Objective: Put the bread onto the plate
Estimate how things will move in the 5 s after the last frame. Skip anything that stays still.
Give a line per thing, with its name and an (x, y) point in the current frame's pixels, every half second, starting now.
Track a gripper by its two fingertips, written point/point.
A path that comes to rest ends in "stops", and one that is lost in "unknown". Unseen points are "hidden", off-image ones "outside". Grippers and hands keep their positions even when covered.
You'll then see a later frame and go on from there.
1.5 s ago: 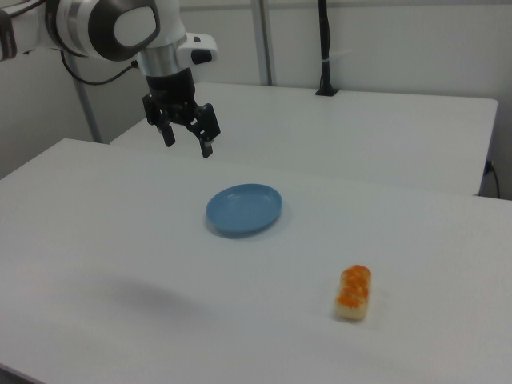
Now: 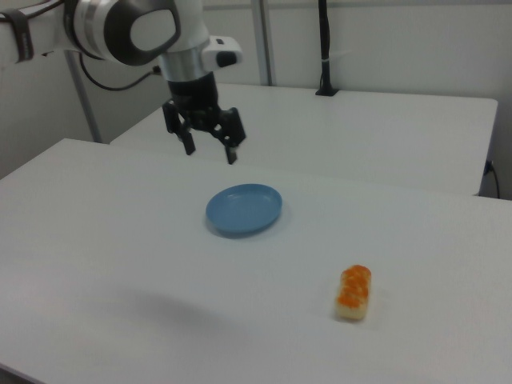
orange-topped bread: (354, 293) (354, 293) (354, 293) (353, 293) (340, 276) (304, 229) (261, 211) (242, 206) stops
gripper: (227, 160)/(190, 152) (303, 192)/(259, 189) (372, 263)/(327, 259) (375, 297)/(333, 290) (362, 300)/(342, 294) (305, 230)/(291, 223) (251, 204)/(239, 198) (243, 210)/(229, 203) (249, 206)/(225, 195) (243, 180)/(220, 168) (212, 156)/(189, 144)

